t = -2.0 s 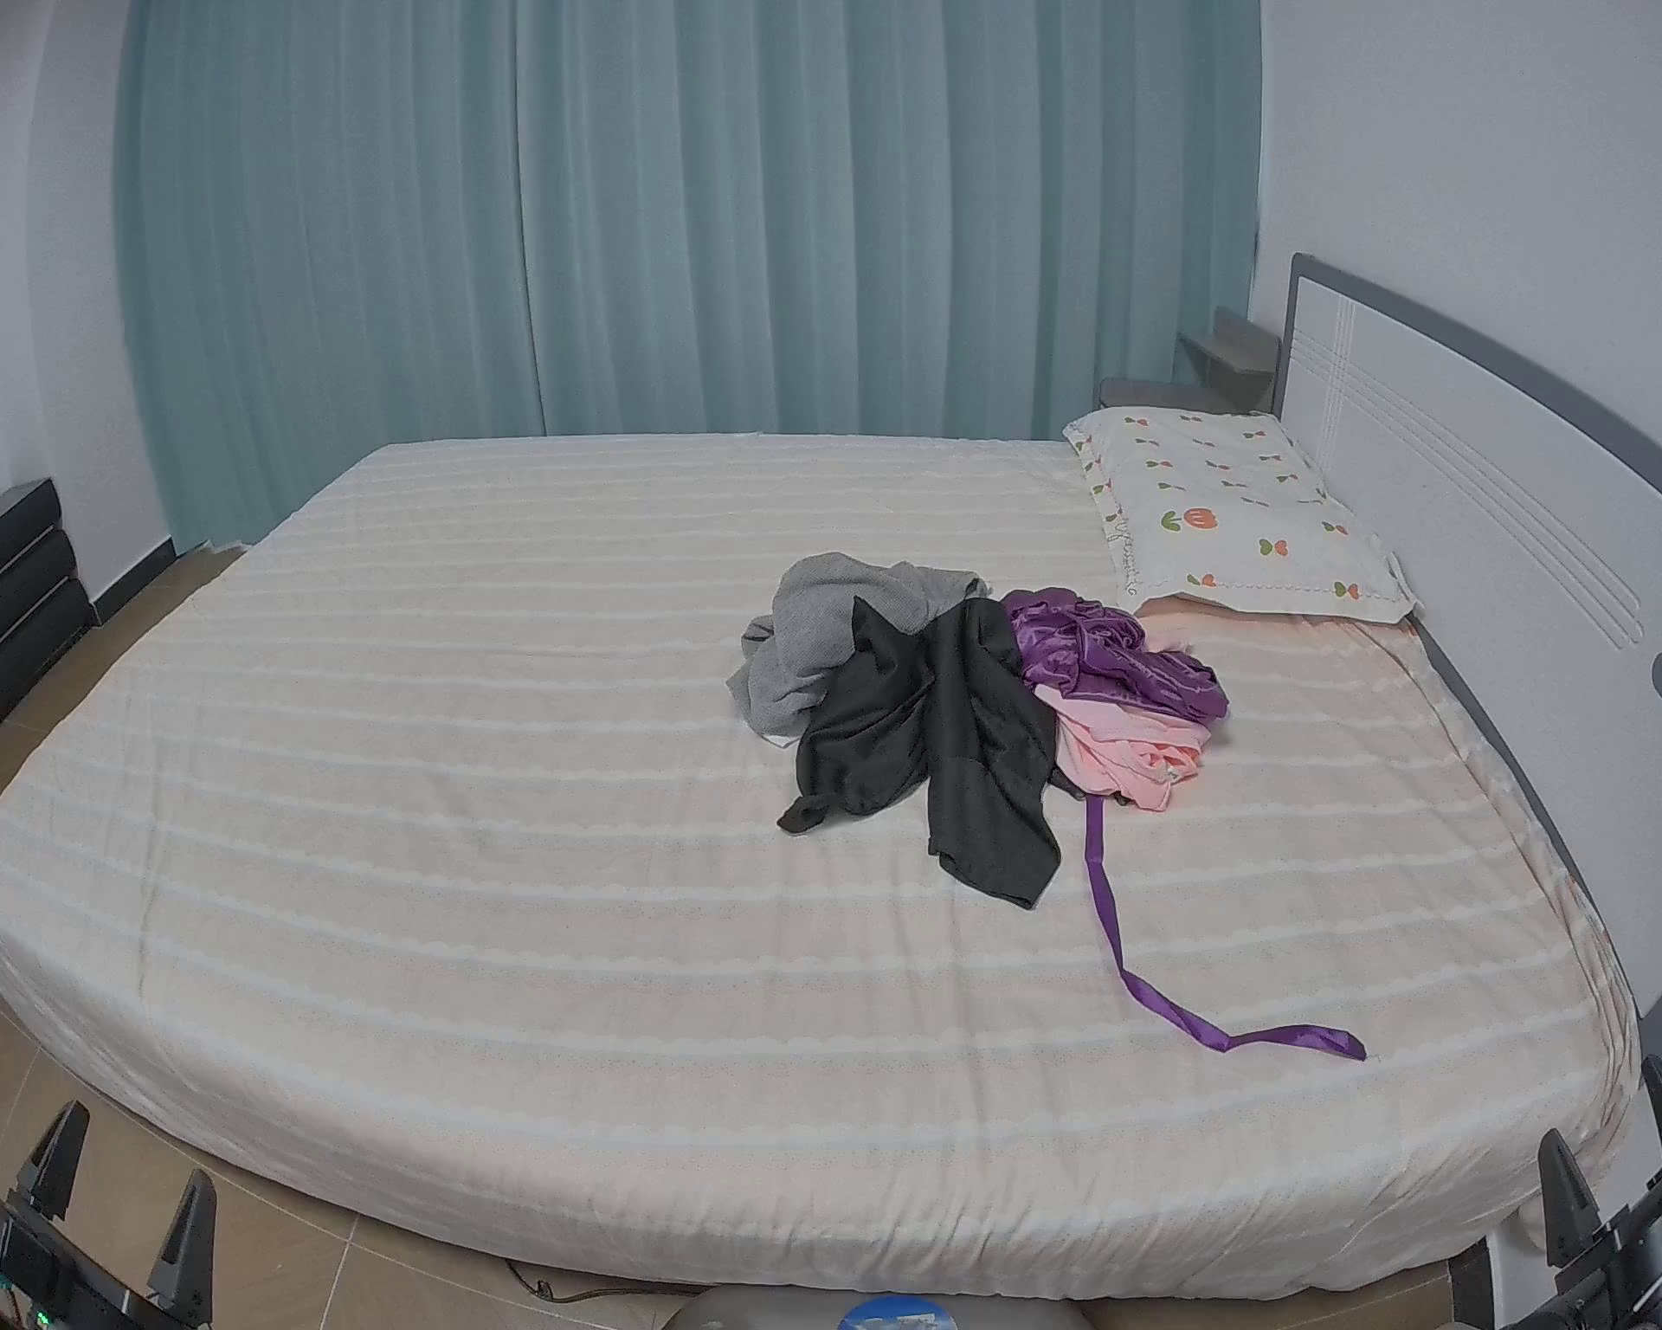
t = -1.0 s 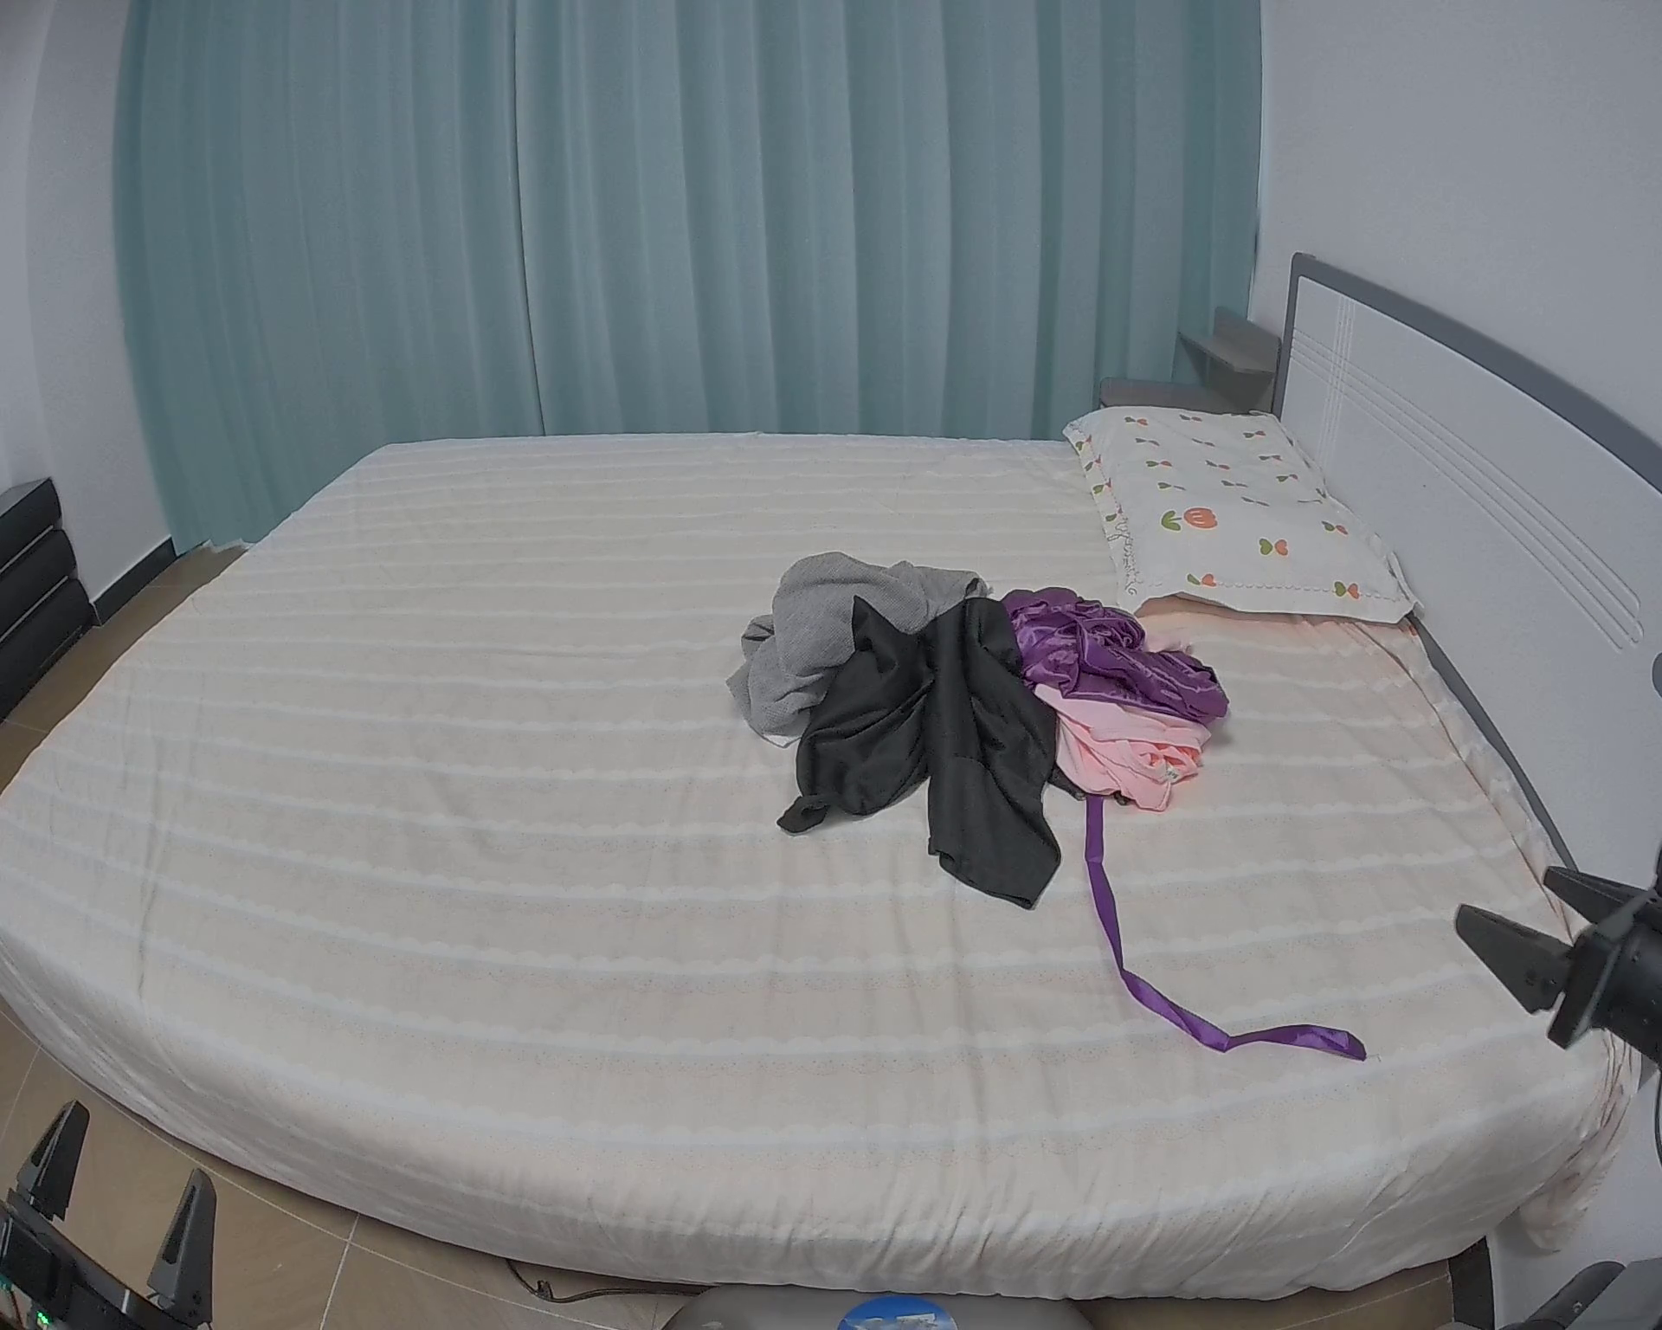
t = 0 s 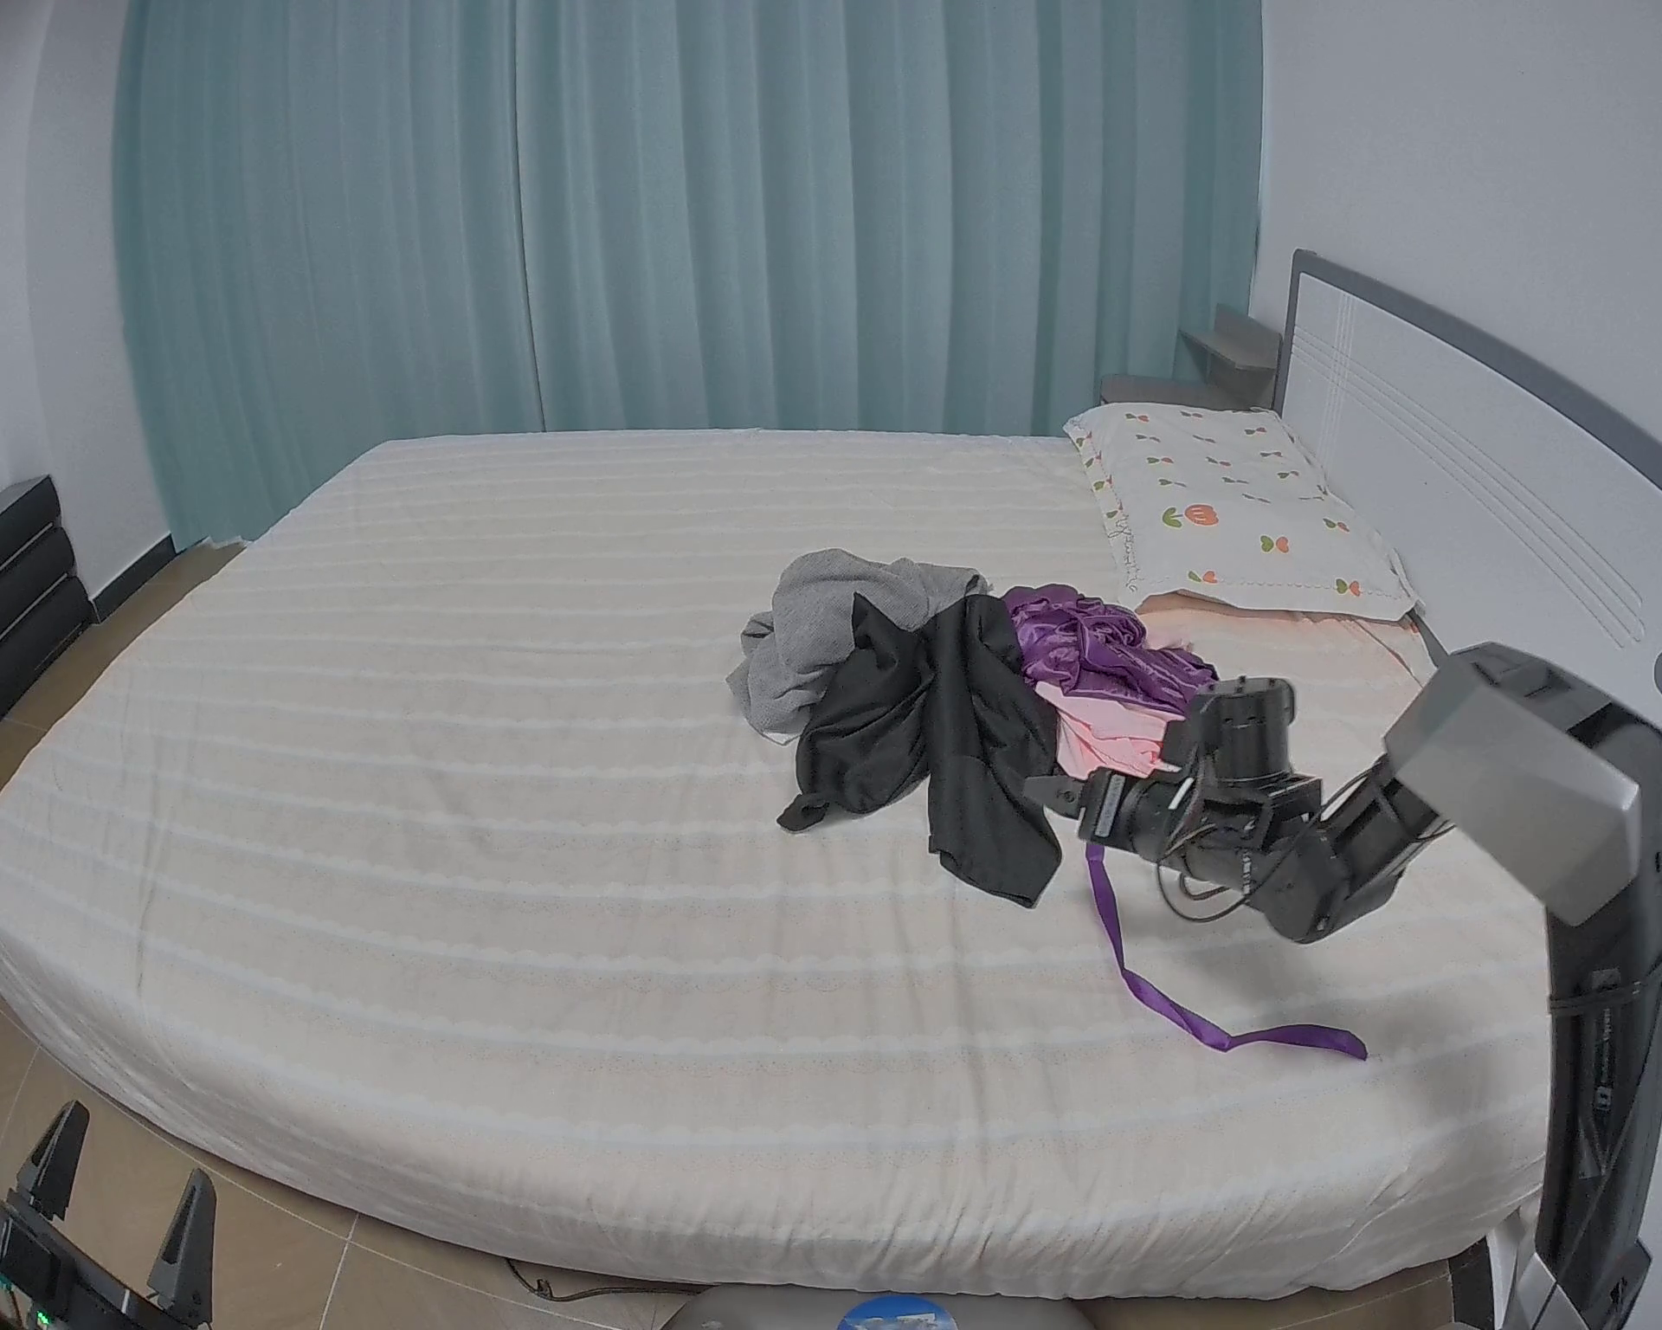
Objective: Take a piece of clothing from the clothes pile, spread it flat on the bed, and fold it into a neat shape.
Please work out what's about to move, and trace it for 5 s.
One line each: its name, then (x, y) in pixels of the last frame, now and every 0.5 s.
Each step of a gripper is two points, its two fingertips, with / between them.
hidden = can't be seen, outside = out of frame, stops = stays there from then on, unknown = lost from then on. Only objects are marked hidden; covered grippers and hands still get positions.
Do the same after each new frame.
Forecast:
black T-shirt: (938, 735) (938, 735) (938, 735) (939, 737) (945, 749) (958, 765) (994, 793) (1015, 796) (1035, 790) (1045, 779) (1053, 775)
robot's left gripper: (86, 1109)/(203, 1176) (86, 1109)/(203, 1176) (86, 1109)/(203, 1176) (86, 1109)/(203, 1176) (86, 1109)/(203, 1176) (86, 1108)/(204, 1176) (80, 1103)/(193, 1168) outside/(80, 936) (244, 863)/(362, 894) (494, 917)/(627, 949) (718, 907)/(851, 926)
robot's right gripper: (1029, 791)/(1118, 816) (973, 855)/(1062, 879) (961, 861)/(1050, 884) (1000, 857)/(1004, 859) (1025, 858)/(1029, 861) (1117, 815)/(1122, 818) (1176, 750)/(1181, 754) (1211, 716)/(1215, 721) (1235, 674)/(1238, 678) (1237, 638)/(1240, 643) (1212, 609)/(1215, 614)

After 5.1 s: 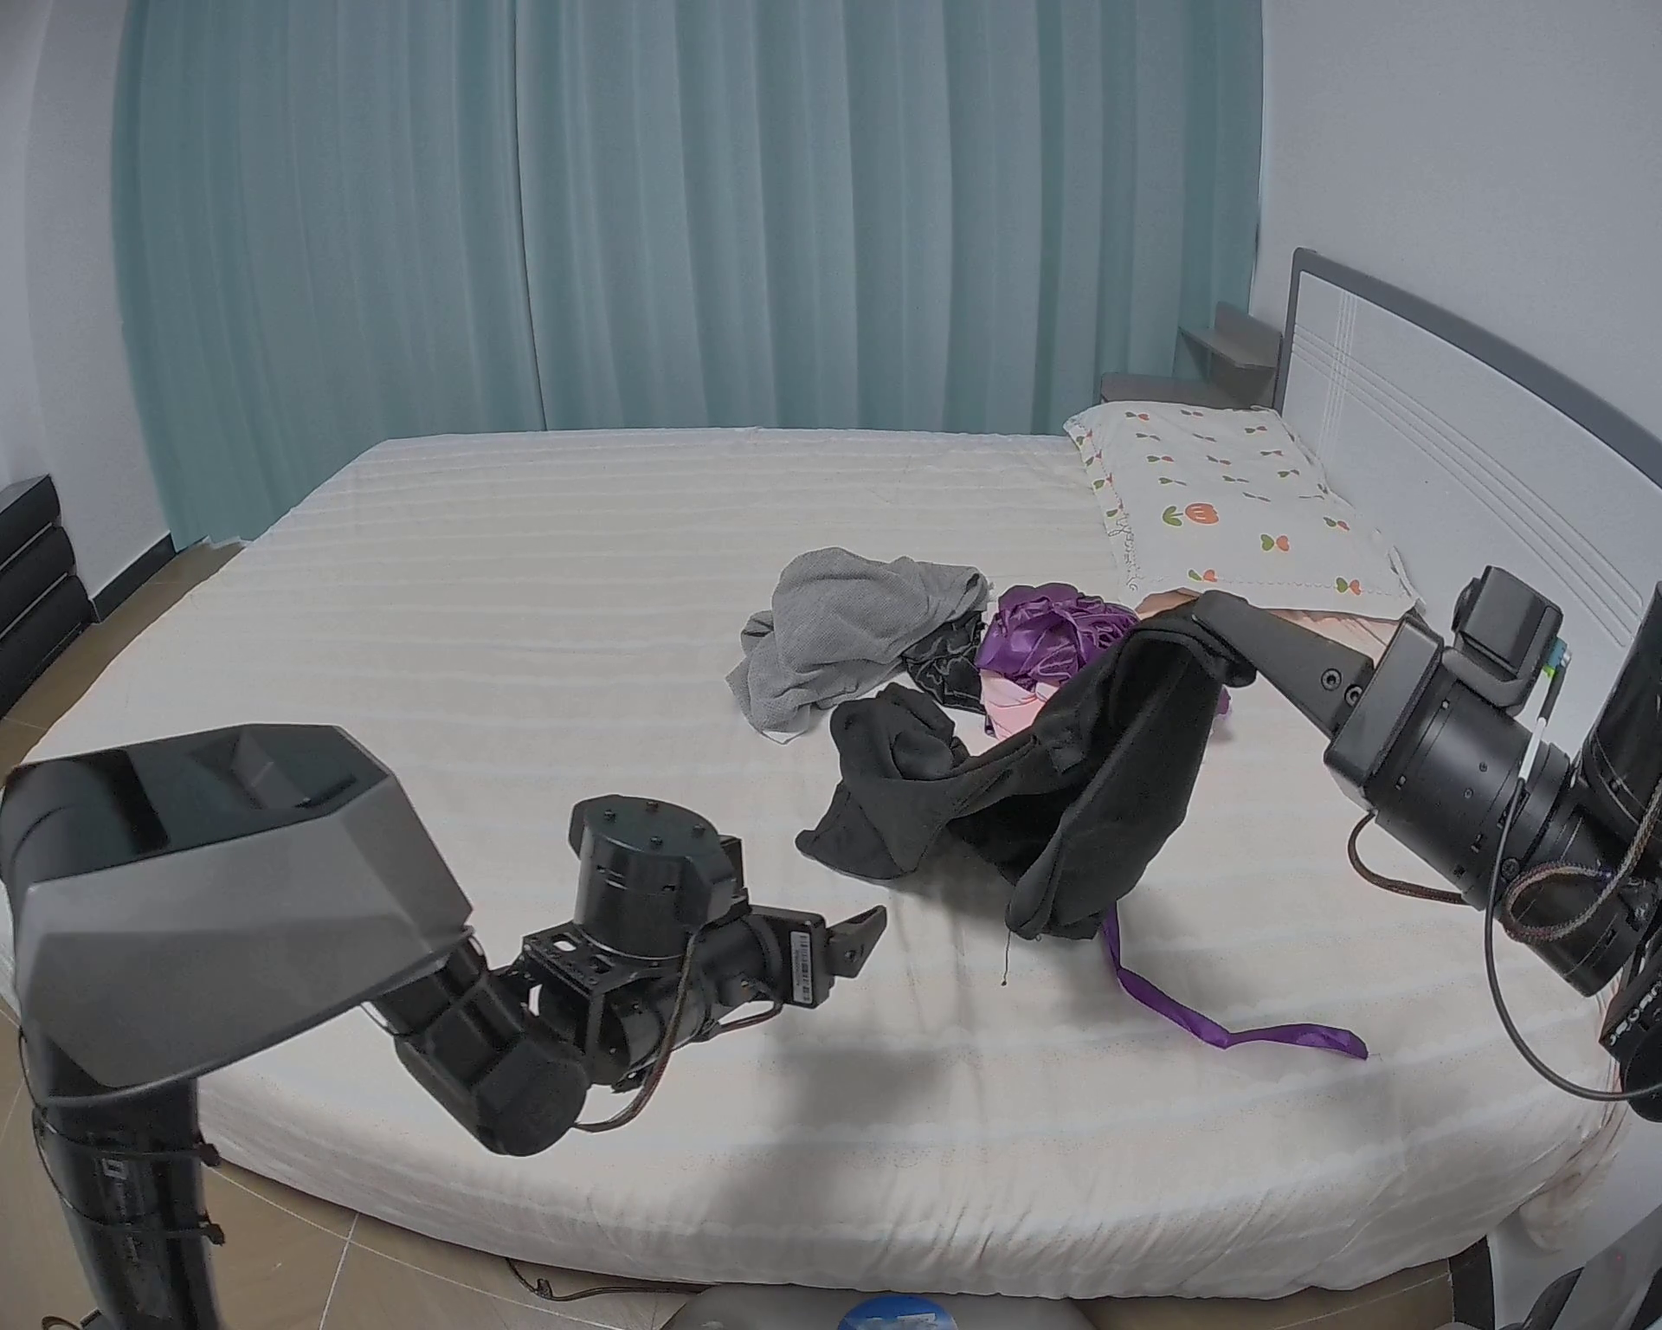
black T-shirt: (1054, 774) (1067, 774) (1088, 769) (1106, 769) (1091, 777) (1005, 777) (953, 883) (953, 878) (953, 865) (962, 858) (992, 861)
robot's left gripper: (744, 897)/(875, 914) (818, 853)/(939, 864) (818, 852)/(928, 857) (822, 838)/(828, 838) (739, 738)/(747, 737) (606, 676)/(613, 671) (643, 825)/(650, 821) (656, 844)/(663, 840) (655, 836)/(661, 831) (643, 827)/(650, 822) (637, 820)/(644, 815)
robot's right gripper: (1206, 609)/(1210, 613) (1218, 588)/(1222, 592) (1251, 559)/(1254, 565) (1290, 529)/(1293, 534) (1284, 503)/(1288, 508) (1247, 536)/(1251, 540) (1172, 717)/(1177, 721) (1165, 743)/(1170, 747) (1180, 740)/(1185, 744) (1187, 725)/(1192, 729) (1183, 687)/(1188, 691)

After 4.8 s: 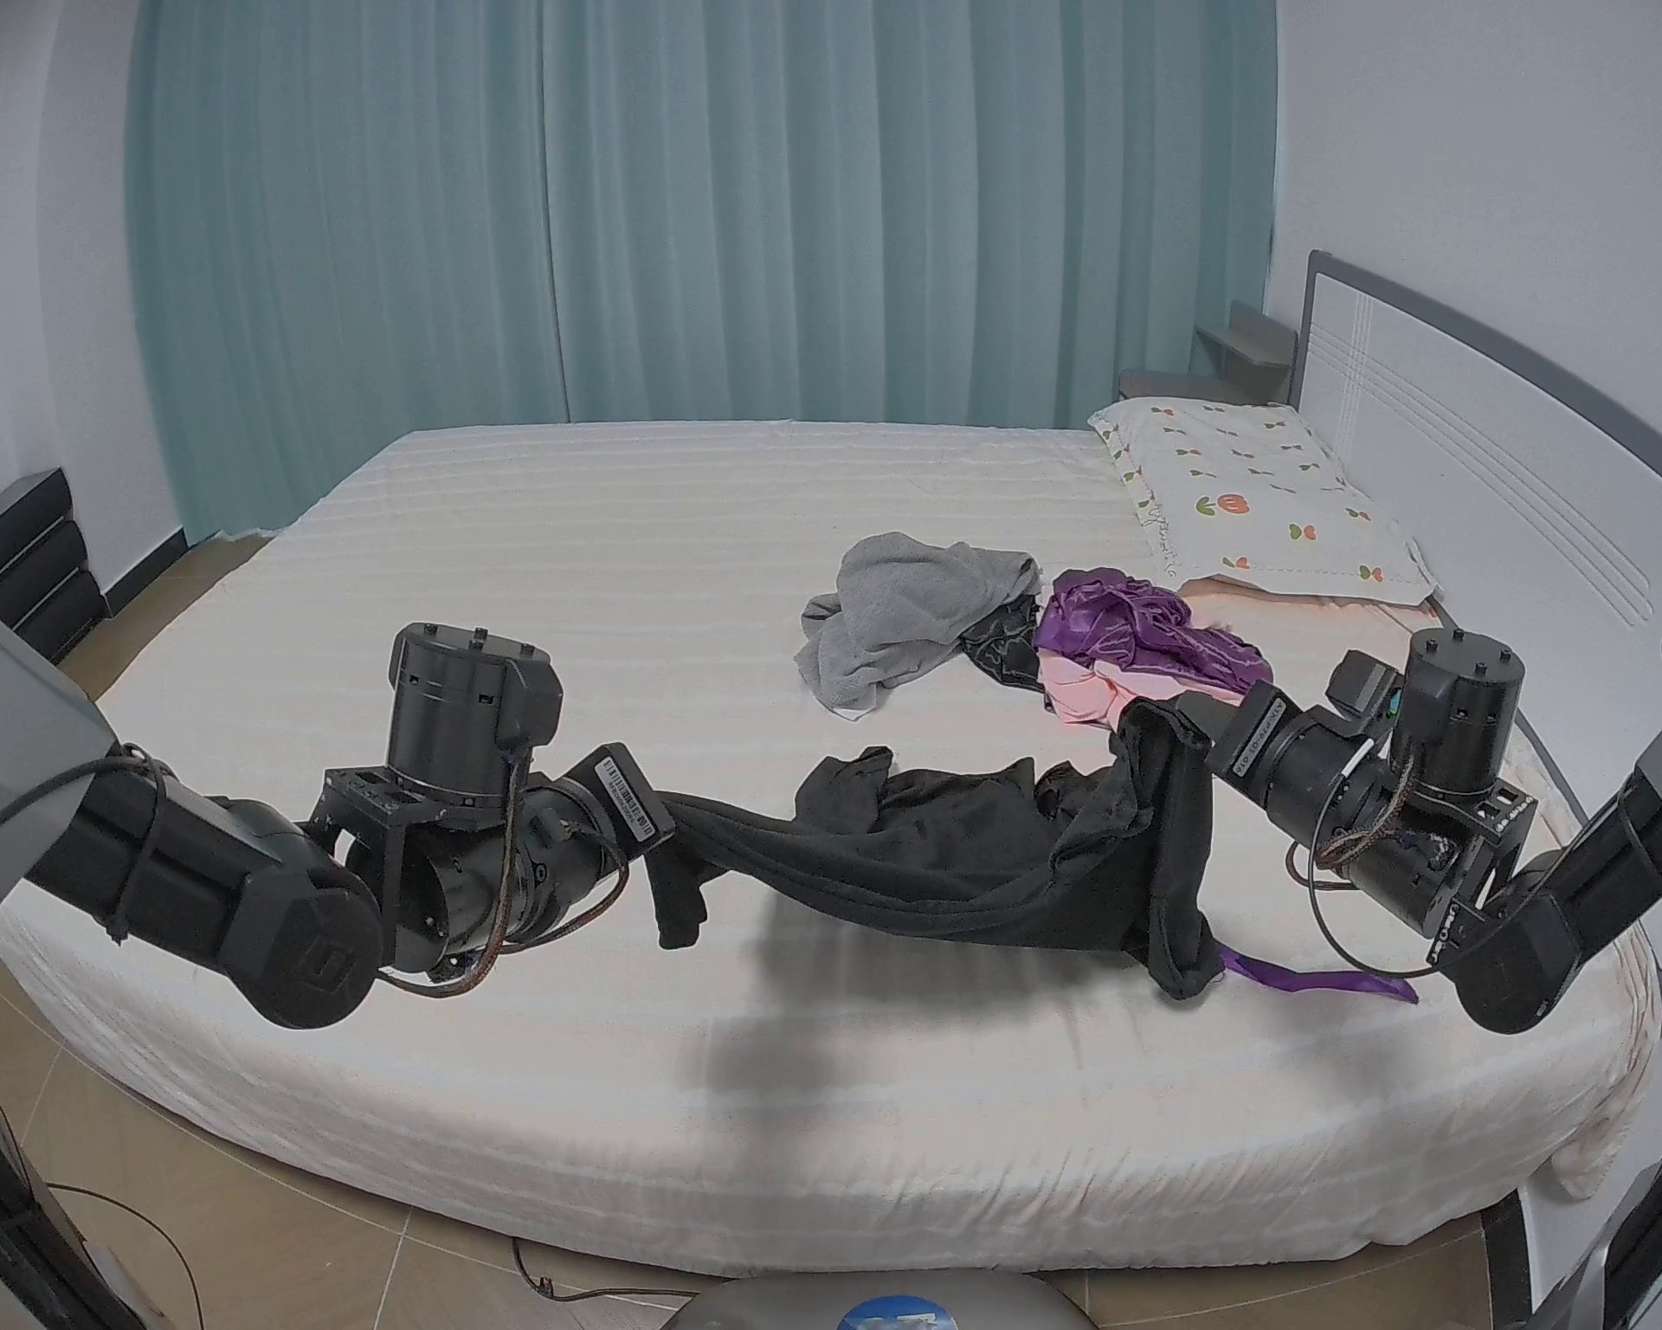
black T-shirt: (976, 860) (1021, 862) (1024, 855) (1023, 868) (1015, 907) (1013, 920) (986, 877) (934, 749) (910, 775) (894, 866) (884, 956)
robot's left gripper: (638, 820)/(645, 816) (624, 818)/(631, 814) (592, 814)/(599, 809) (583, 803)/(590, 798) (580, 827)/(586, 822) (577, 852)/(584, 847) (527, 830)/(533, 824) (456, 610)/(461, 602) (553, 532)/(559, 525) (618, 615)/(623, 610) (654, 729)/(659, 725)
robot's right gripper: (1185, 705)/(1190, 709) (1173, 648)/(1178, 652) (1171, 584)/(1176, 589) (1171, 599)/(1176, 603) (1194, 669)/(1199, 673) (1233, 714)/(1237, 718) (1329, 664)/(1332, 669) (1447, 346)/(1449, 353) (1281, 386)/(1285, 392) (1197, 517)/(1202, 521) (1140, 659)/(1145, 662)

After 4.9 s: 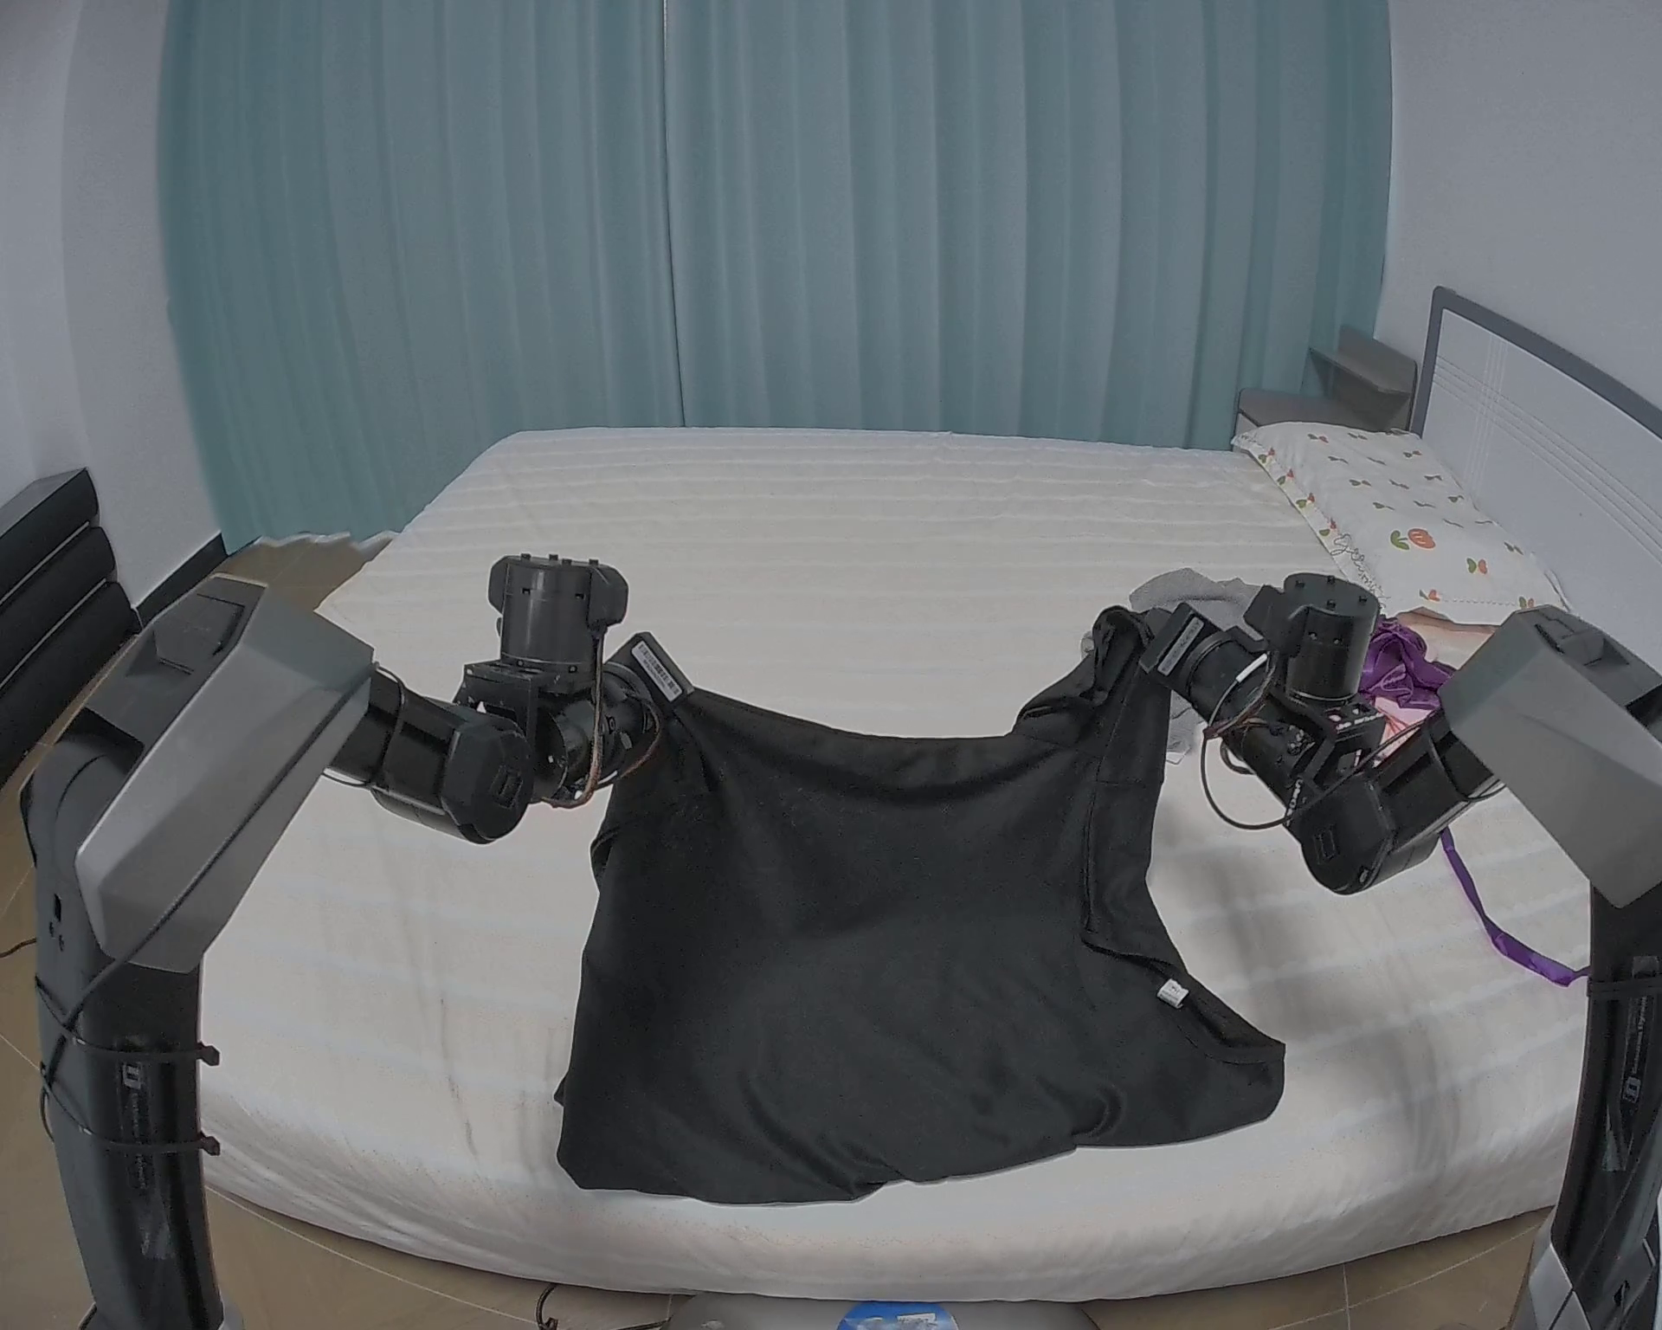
black T-shirt: (883, 948) (888, 978) (889, 988) (888, 989) (888, 990) (891, 988) (900, 983) (906, 979) (906, 979) (904, 966) (901, 917)
robot's left gripper: (649, 702)/(654, 698) (630, 814)/(703, 756) (569, 810)/(647, 743) (576, 853)/(651, 779) (569, 904)/(633, 812) (562, 890)/(618, 789) (556, 896)/(612, 794) (554, 901)/(611, 799) (547, 920)/(605, 819) (545, 978)/(610, 879) (550, 1004)/(616, 906)
robot's right gripper: (1153, 625)/(1158, 628) (1076, 734)/(1148, 766) (1123, 721)/(1202, 758) (1072, 829)/(1158, 851) (1030, 882)/(1124, 886) (1078, 894)/(1092, 894) (1145, 833)/(1150, 834) (1220, 816)/(1225, 817) (1176, 815)/(1254, 854) (1230, 855)/(1295, 917) (1245, 859)/(1289, 937)

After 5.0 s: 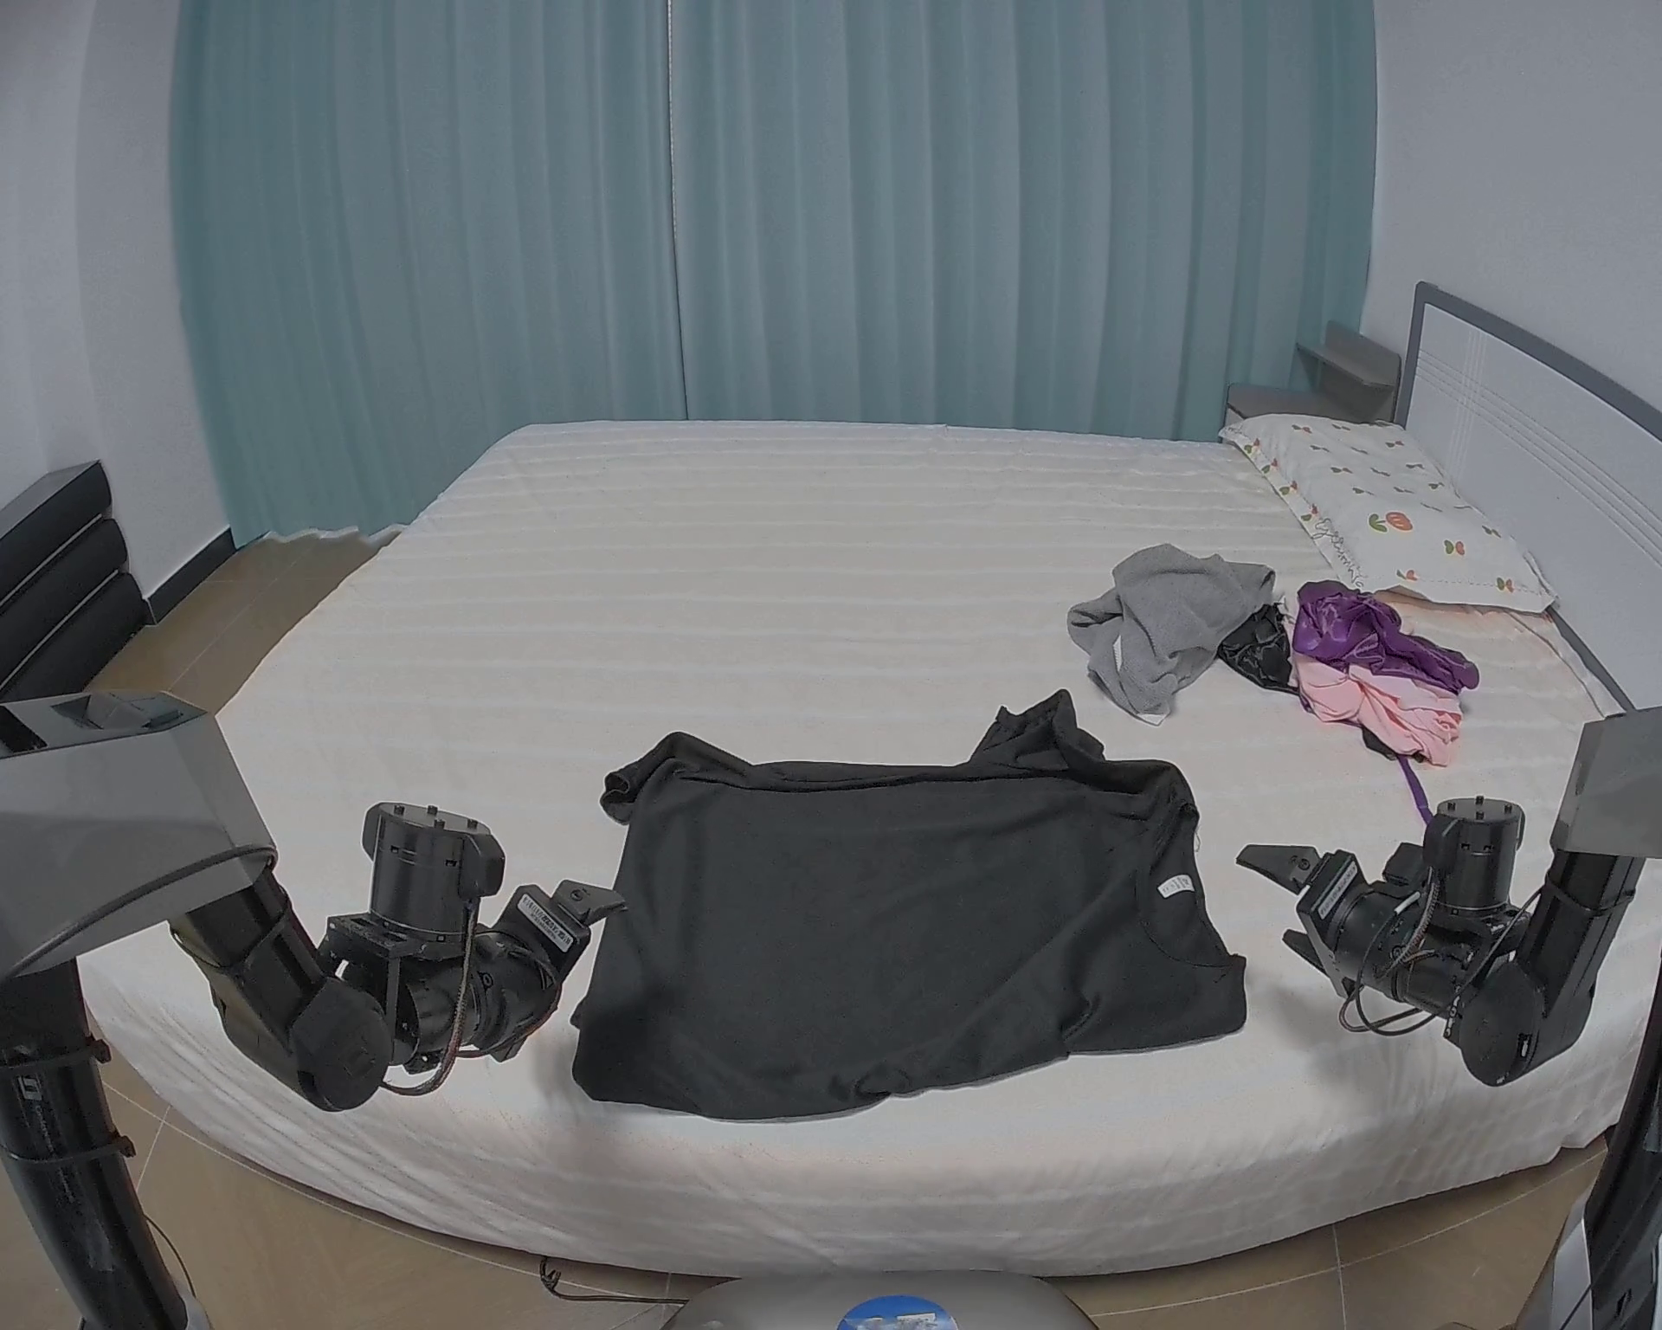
black T-shirt: (901, 917) (881, 920) (860, 923) (852, 925) (852, 920) (852, 912) (856, 889) (860, 868) stops
robot's left gripper: (550, 1004)/(616, 906) (550, 1015)/(619, 921) (495, 1064)/(588, 998) (506, 1075)/(584, 1025) (543, 995)/(549, 990) (539, 969)/(544, 964) (527, 900)/(531, 895) (531, 873)/(534, 867) (531, 892)/(535, 886) (528, 908)/(532, 902) (527, 909)/(530, 903)
robot's right gripper: (1245, 859)/(1289, 937) (1239, 910)/(1284, 986) (1234, 929)/(1282, 1002) (1218, 954)/(1273, 1020) (1159, 976)/(1226, 1026) (1115, 972)/(1179, 1009) (1161, 888)/(1165, 891) (1151, 792)/(1155, 796) (1095, 783)/(1163, 837) (1051, 911)/(1133, 947) (1030, 917)/(1114, 953)

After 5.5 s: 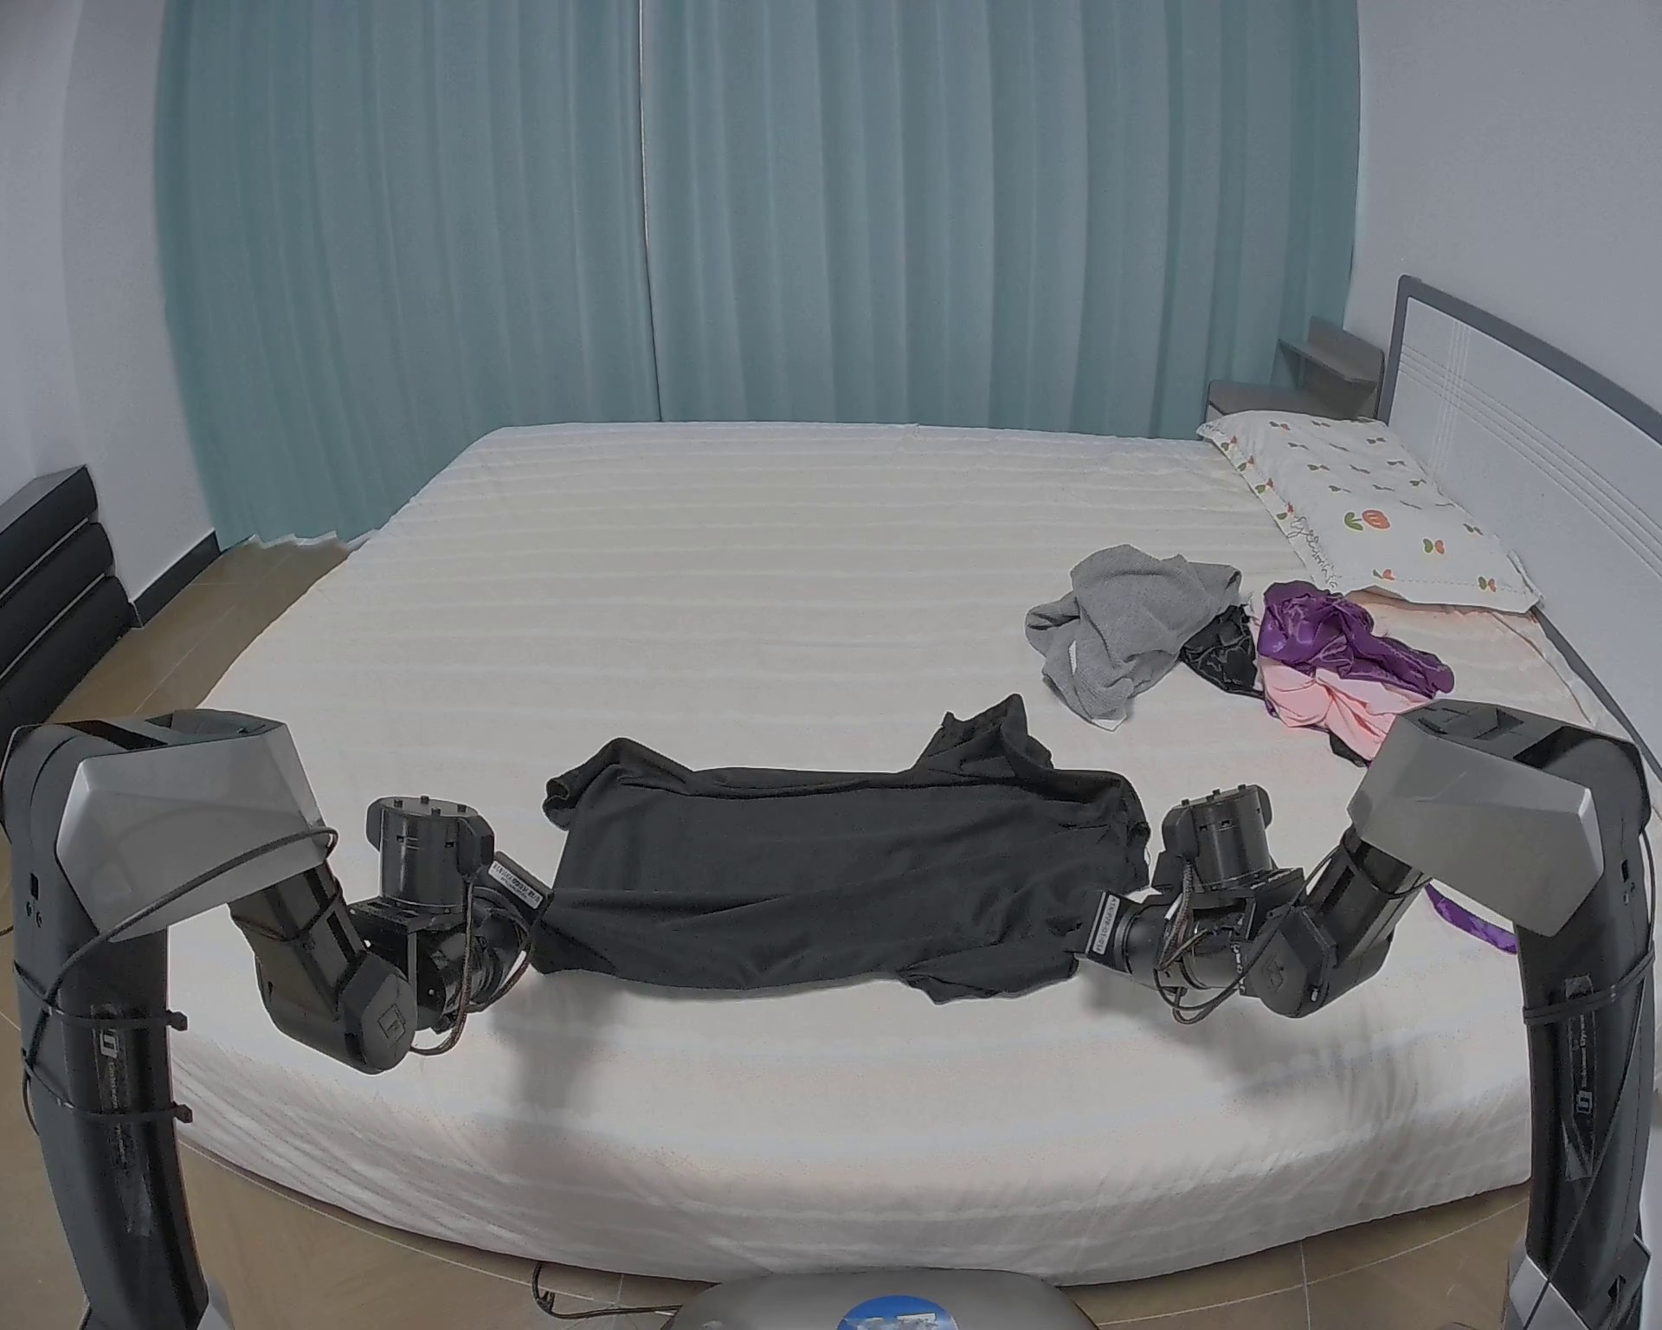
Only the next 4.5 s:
black T-shirt: (854, 868) (857, 892) (859, 917) (860, 938) (860, 957) (860, 961) (860, 961) (860, 961) (855, 961) (846, 963)
robot's left gripper: (525, 912)/(529, 906) (503, 920)/(507, 914) (490, 996)/(496, 991) (495, 1031)/(501, 1027) (473, 1075)/(558, 1017) (462, 1040)/(547, 966) (469, 1061)/(554, 992) (488, 1074)/(530, 1047) (466, 1073)/(471, 1070) (418, 1079)/(424, 1077)
robot's right gripper: (1071, 944)/(1076, 946) (1139, 952)/(1144, 955) (1221, 1006)/(1225, 1009) (1237, 1063)/(1242, 1064) (1168, 1057)/(1235, 1080) (1196, 995)/(1256, 1049) stops

